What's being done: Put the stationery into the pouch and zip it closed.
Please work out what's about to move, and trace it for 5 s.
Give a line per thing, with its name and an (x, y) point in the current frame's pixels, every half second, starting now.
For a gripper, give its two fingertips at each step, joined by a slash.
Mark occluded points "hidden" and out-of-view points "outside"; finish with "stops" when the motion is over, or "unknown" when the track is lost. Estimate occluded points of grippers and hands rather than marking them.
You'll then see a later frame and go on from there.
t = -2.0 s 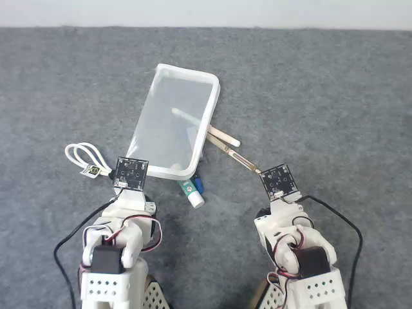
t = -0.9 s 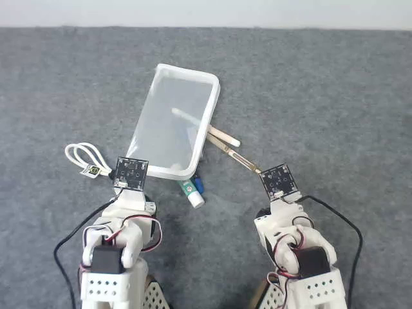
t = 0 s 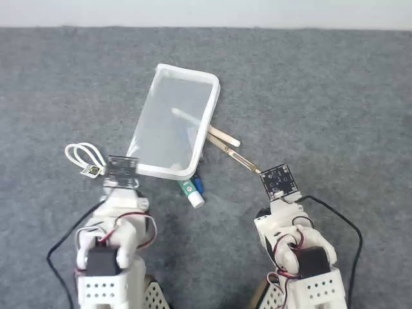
translucent mesh zipper pouch: (174, 122) (174, 122) (174, 122) (174, 122) (175, 117) (177, 111) (171, 113) (174, 106) (180, 105) stops
left gripper: (122, 196)/(129, 197) (106, 190)/(113, 191) (105, 177)/(115, 180) (104, 164)/(118, 186) (110, 158)/(121, 178) (116, 154)/(124, 168) (125, 162)/(129, 167) (138, 167)/(144, 169) (166, 164)/(171, 166) (176, 161)/(192, 160) (166, 145)/(186, 148)

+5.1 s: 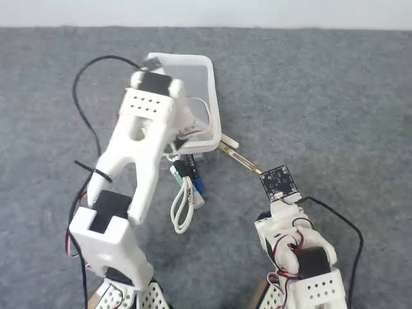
left gripper: (163, 141)/(183, 145) (118, 135)/(140, 129) (95, 146)/(119, 135) (93, 164)/(118, 154) (94, 169)/(120, 161) (95, 169)/(120, 161) (96, 169)/(121, 161) (96, 169)/(122, 162) (96, 169)/(122, 161) (98, 168)/(126, 160) (100, 167)/(136, 159)
right gripper: (261, 213)/(267, 211) (269, 212)/(276, 210) (276, 201)/(282, 199) (269, 190)/(277, 185) (235, 181)/(247, 170) (205, 177)/(221, 163) (186, 177)/(204, 162) (177, 177)/(196, 163) (177, 177)/(192, 165) (180, 175)/(189, 168) (182, 174)/(187, 169)

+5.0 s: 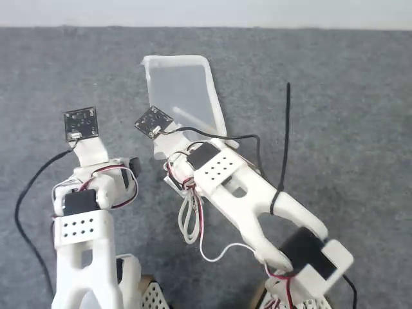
translucent mesh zipper pouch: (184, 106) (191, 108) (192, 111) (192, 108) (189, 111) (183, 115) stops
left gripper: (100, 167)/(136, 159) (117, 164)/(153, 164) (134, 158)/(174, 162) (133, 154)/(170, 152) (133, 151)/(157, 146) (121, 149)/(133, 144) (98, 149)/(110, 141) (90, 149)/(102, 139) (88, 149)/(100, 139) (88, 149)/(100, 139) (89, 149)/(103, 139)
right gripper: (182, 174)/(187, 169) (180, 168)/(186, 164) (180, 160)/(186, 156) (180, 163)/(186, 158) (184, 169)/(196, 159) (184, 177)/(205, 159) (168, 187)/(193, 163) (154, 192)/(176, 169) (153, 189)/(169, 173) (158, 184)/(164, 178) (166, 182)/(172, 177)

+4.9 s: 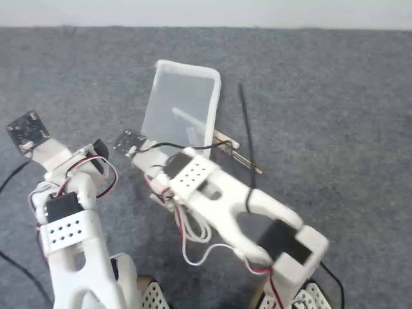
translucent mesh zipper pouch: (180, 114) (186, 114) (192, 115) (198, 115) (201, 115) (203, 115) (200, 116) (198, 116) (191, 113) (173, 116) (165, 118)
left gripper: (88, 149)/(100, 139) (93, 149)/(117, 140) (99, 148)/(134, 141) (105, 147)/(151, 142) (120, 147)/(169, 150) (133, 148)/(183, 155) (138, 149)/(182, 152) (142, 149)/(182, 153) (140, 144)/(161, 145) (126, 145)/(131, 145) (115, 149)/(120, 147)
right gripper: (165, 184)/(171, 179) (173, 174)/(179, 169) (181, 164)/(187, 159) (189, 154)/(195, 149) (189, 154)/(196, 149) (190, 154)/(196, 149) (190, 154)/(197, 149) (191, 154)/(197, 149) (185, 158)/(191, 153) (189, 158)/(196, 152) (206, 147)/(212, 142)

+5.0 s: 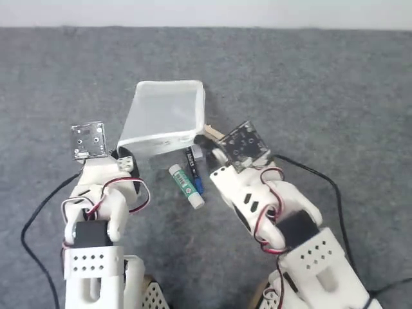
translucent mesh zipper pouch: (165, 118) (164, 118) (163, 118) (164, 119) (173, 119) (175, 125) (178, 131) (172, 138) (150, 135) (131, 136) (131, 136)
left gripper: (115, 149)/(120, 147) (114, 149)/(119, 147) (113, 149)/(118, 147) (113, 149)/(122, 146) (112, 146)/(140, 144) (124, 140)/(153, 142) (118, 140)/(149, 148) (123, 148)/(134, 151) (105, 149)/(111, 151) (86, 151)/(92, 153) (86, 151)/(91, 153)
right gripper: (206, 147)/(212, 142) (220, 138)/(227, 133) (220, 138)/(227, 133) (219, 140)/(226, 135) (215, 142)/(221, 137) (215, 147)/(221, 142) (223, 155)/(230, 149) (221, 159)/(246, 141) (218, 153)/(244, 134) (209, 147)/(230, 133) (207, 145)/(226, 132)

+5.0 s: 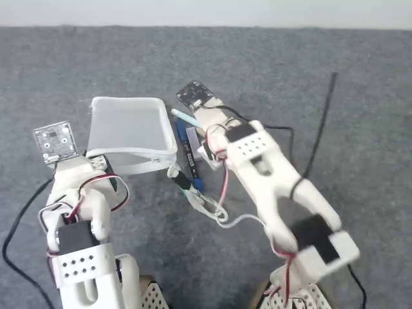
translucent mesh zipper pouch: (131, 136) (131, 136) (131, 136) (131, 136) (133, 137) (139, 135) (142, 132) (143, 126) (148, 115) (135, 115) (122, 124)
beige ballpoint pen: (228, 150) (228, 150) (228, 150) (227, 151) (225, 153) (228, 158) (228, 155) (224, 147) (224, 140) (228, 130) (199, 111)
left gripper: (86, 151)/(91, 153) (86, 151)/(92, 153) (86, 151)/(92, 153) (87, 152)/(92, 154) (89, 153)/(95, 154) (95, 148)/(101, 150) (96, 139)/(102, 141) (96, 125)/(102, 127) (100, 106)/(106, 107) (87, 105)/(93, 104) (72, 115)/(79, 113)
right gripper: (207, 145)/(226, 132) (205, 145)/(223, 133) (209, 144)/(224, 133) (210, 144)/(222, 135) (213, 141)/(218, 138) (217, 143)/(223, 140) (219, 140)/(226, 137) (218, 134)/(225, 130) (219, 130)/(226, 127) (222, 120)/(230, 117) (192, 101)/(201, 97)

